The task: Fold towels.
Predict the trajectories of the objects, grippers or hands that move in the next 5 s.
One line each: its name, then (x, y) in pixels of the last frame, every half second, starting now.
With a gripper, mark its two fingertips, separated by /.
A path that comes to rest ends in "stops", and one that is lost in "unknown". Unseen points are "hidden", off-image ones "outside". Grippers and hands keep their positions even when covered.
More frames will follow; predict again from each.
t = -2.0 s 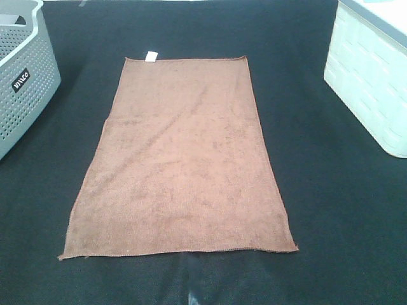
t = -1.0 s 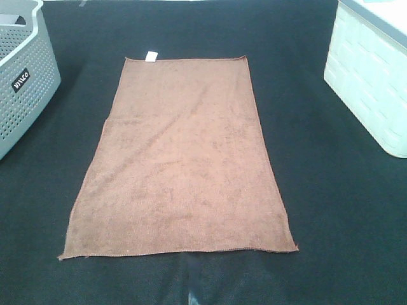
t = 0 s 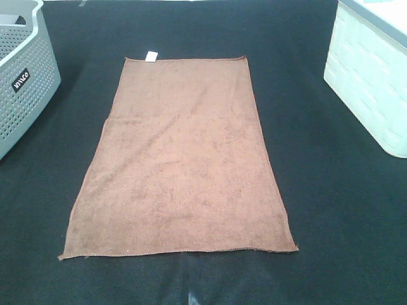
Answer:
left gripper: outside outside outside outside outside outside outside (81, 201)/(45, 224) (85, 207)/(48, 230) (89, 215)/(54, 239) (96, 224)/(76, 239)
right gripper: outside outside outside outside outside outside (377, 207)/(396, 219) (325, 218)/(359, 229) (294, 221)/(330, 234) (277, 222)/(306, 236) (277, 228)/(295, 238)

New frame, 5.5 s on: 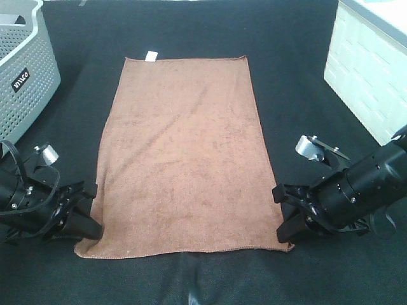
orange-brown towel: (185, 163) (184, 183) (183, 201) (184, 160) (180, 140) (183, 126) (187, 113) stops
left gripper: (102, 231)/(97, 238) (79, 256)/(73, 265) (58, 278)/(52, 289) (76, 190)/(71, 197) (94, 124)/(89, 129) (112, 96)/(107, 101) (131, 73)/(125, 79) (144, 67)/(123, 75) (145, 70)/(111, 82) (125, 93)/(85, 109) (116, 116)/(73, 132)
right gripper: (278, 234)/(284, 241) (297, 268)/(303, 275) (314, 297)/(320, 304) (286, 194)/(291, 201) (262, 117)/(267, 122) (257, 94)/(261, 99) (254, 80)/(258, 84) (253, 75)/(268, 79) (253, 78)/(278, 84) (267, 102)/(293, 112) (267, 126)/(294, 136)

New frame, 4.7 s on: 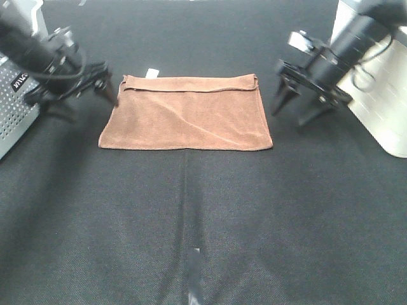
orange-brown towel: (188, 114) (188, 114) (188, 114) (188, 115) (188, 117) (183, 143) (180, 146) (179, 132) stops
left gripper: (117, 104)/(74, 120) (116, 123)/(73, 137) (127, 128)/(94, 142) (124, 133)/(102, 142) (114, 146)/(108, 149) (88, 166)/(83, 170) (81, 156)/(76, 161) (90, 123)/(85, 127) (100, 118)/(94, 122) (115, 113)/(77, 126) (119, 126)/(97, 134)
right gripper: (273, 114)/(300, 125) (263, 132)/(291, 142) (256, 126)/(280, 134) (255, 135)/(272, 141) (261, 142)/(266, 144) (276, 167)/(281, 171) (277, 154)/(282, 157) (268, 117)/(273, 120) (260, 116)/(266, 119) (252, 116)/(284, 124) (252, 116)/(285, 124)

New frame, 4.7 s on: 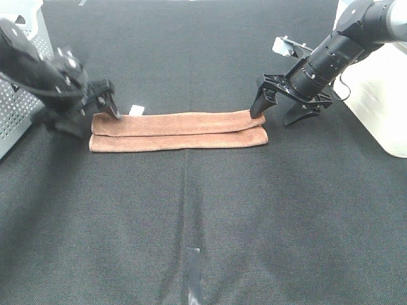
orange-brown towel: (179, 132) (180, 131) (155, 129) (170, 122) (187, 120) (193, 124) stops
left gripper: (118, 118)/(83, 135) (118, 131)/(107, 133) (90, 116)/(83, 121) (147, 92)/(139, 97) (205, 83)/(183, 95) (204, 72)/(167, 90) (163, 45)/(124, 61) (151, 44)/(113, 59) (142, 46)/(100, 55) (85, 21)/(31, 17) outside
right gripper: (252, 116)/(285, 124) (252, 116)/(285, 124) (252, 116)/(285, 125) (252, 116)/(286, 126) (252, 117)/(286, 127) (226, 104)/(259, 119) (185, 81)/(215, 104) (167, 98)/(189, 122) (166, 100)/(188, 124) (215, 85)/(252, 99) outside

